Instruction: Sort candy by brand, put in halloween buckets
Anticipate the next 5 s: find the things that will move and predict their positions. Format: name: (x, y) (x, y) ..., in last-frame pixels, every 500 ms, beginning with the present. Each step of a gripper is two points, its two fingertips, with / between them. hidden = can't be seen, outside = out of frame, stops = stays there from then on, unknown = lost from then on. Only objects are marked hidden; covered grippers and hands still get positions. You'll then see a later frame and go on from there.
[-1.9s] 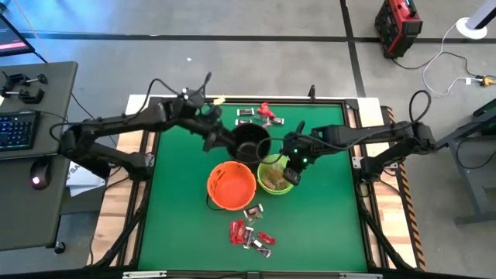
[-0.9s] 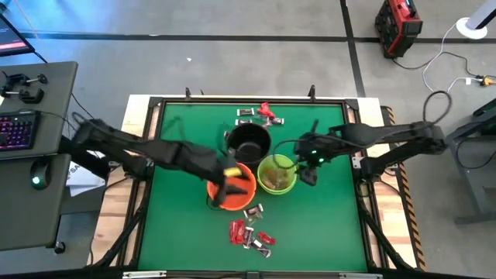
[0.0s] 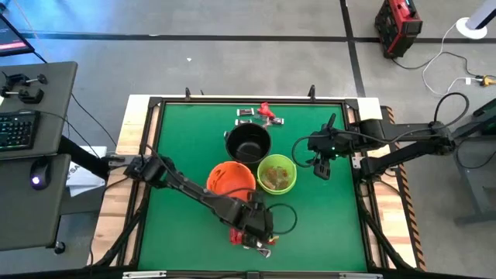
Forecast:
orange bucket: (232, 185) (241, 184) (251, 182) (241, 181) (235, 184) (242, 183) (239, 182) (237, 181) (234, 177) stops
green bucket: (277, 174) (283, 174) (290, 174) stops
clear-wrapped candy: (274, 179) (281, 179) (288, 178) stops
brown chocolate bar: (243, 122) (243, 122) (243, 122) (231, 126) stops
robot's left gripper: (262, 214)/(260, 225) (261, 216)/(257, 226) (265, 217)/(257, 224) (261, 213)/(256, 224) (266, 214)/(261, 225) (265, 214)/(260, 225) (256, 211)/(251, 222) (252, 204)/(247, 215) (249, 207)/(241, 215) (253, 218)/(244, 227) (260, 221)/(252, 228)
robot's right gripper: (306, 162)/(308, 150) (305, 161)/(308, 150) (305, 161)/(307, 150) (304, 161)/(307, 150) (283, 173)/(283, 161) (253, 183)/(253, 171) (250, 188)/(248, 177) (244, 174)/(243, 162) (263, 145)/(263, 132) (268, 145)/(269, 133) (270, 147)/(272, 135)

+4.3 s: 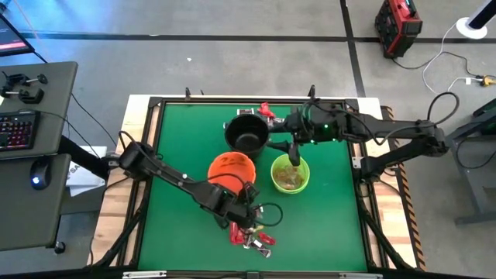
robot's left gripper: (251, 201)/(244, 209) (261, 221)/(253, 229) (261, 218)/(252, 224) (261, 215)/(253, 221) (259, 216)/(257, 218) (263, 210)/(263, 210) (294, 173)/(294, 173) (292, 169)/(292, 175) (261, 137)/(261, 150) (225, 119)/(229, 128) (220, 115)/(226, 117)
robot's right gripper: (267, 144)/(268, 132) (270, 147)/(271, 135) (271, 147)/(272, 136) (271, 148)/(273, 136) (271, 148)/(273, 137) (273, 147)/(275, 135) (294, 126)/(296, 116) (292, 125)/(294, 115) (294, 115)/(301, 107) (294, 130)/(300, 124) (281, 128)/(284, 122)

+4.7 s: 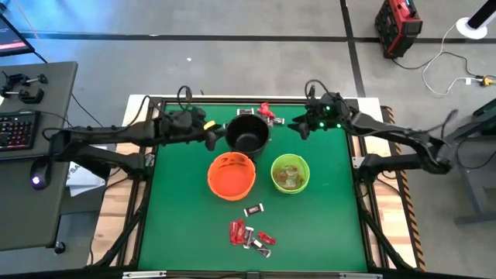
black bucket: (247, 136) (247, 136) (247, 136) (247, 136) (255, 135) (261, 135) stops
clear-wrapped candy: (268, 124) (269, 126) (270, 127) (270, 129) (280, 129) (288, 131) (293, 141) (302, 146) (296, 164) (290, 175) (289, 176)
robot's left gripper: (222, 126)/(227, 131) (216, 103)/(223, 105) (212, 94)/(219, 96) (213, 93)/(220, 97) (212, 93)/(219, 96) (210, 91)/(217, 94) (208, 88)/(216, 92) (207, 87)/(215, 92) (205, 85)/(213, 89) (205, 89)/(212, 94) (210, 94)/(217, 99)
robot's right gripper: (287, 125)/(291, 120) (278, 132)/(281, 125) (269, 141)/(271, 133) (265, 142)/(268, 134) (270, 138)/(271, 138) (289, 138)/(289, 138) (295, 157)/(295, 157) (305, 147)/(305, 147) (301, 168)/(301, 168) (292, 147)/(293, 138) (289, 116)/(289, 116)

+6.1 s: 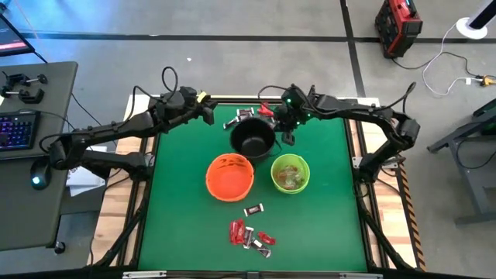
clear-wrapped pink candy: (272, 124) (272, 125) (272, 126) (271, 126) (272, 123) (276, 123) (284, 144) (291, 165) (293, 169) stops
robot's left gripper: (211, 96)/(218, 101) (211, 97)/(218, 100) (211, 97)/(218, 100) (211, 97)/(218, 101) (211, 96)/(218, 101) (211, 96)/(218, 101) (213, 97)/(219, 103) (214, 101)/(219, 106) (211, 99)/(217, 101) (205, 95)/(211, 92) (205, 95)/(211, 93)
robot's right gripper: (272, 131)/(272, 131) (274, 118)/(274, 118) (280, 112)/(280, 112) (275, 127)/(277, 123) (272, 131)/(274, 125) (285, 118)/(285, 118) (298, 161)/(298, 161) (295, 170)/(296, 162) (280, 112)/(281, 107) (267, 111)/(268, 110) (260, 117)/(261, 116)

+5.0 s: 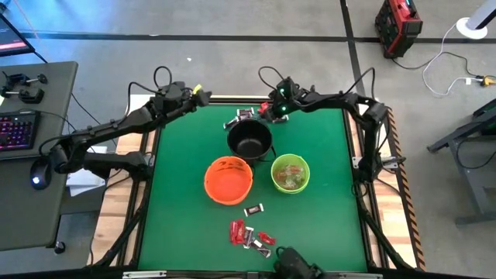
clear-wrapped candy: (261, 119) hidden hidden hidden (261, 116) (276, 128) (286, 145) (289, 161) (290, 171) stops
robot's right gripper: (260, 117)/(261, 116) (255, 118)/(260, 114) (257, 116)/(262, 113) (261, 121)/(265, 118) (264, 120)/(264, 119) (280, 130)/(280, 130) (298, 158)/(298, 158) (296, 167)/(296, 165) (284, 135)/(286, 124) (262, 116)/(267, 116) (252, 120)/(259, 120)

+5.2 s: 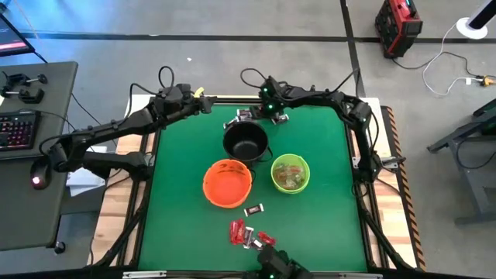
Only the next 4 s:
robot's right gripper: (251, 118)/(258, 118) (252, 117)/(258, 116) (249, 122)/(254, 122) (254, 124)/(254, 124) (263, 102)/(263, 102) (255, 118)/(259, 117) (252, 118)/(260, 116) (251, 128)/(258, 127) (256, 130)/(258, 129)

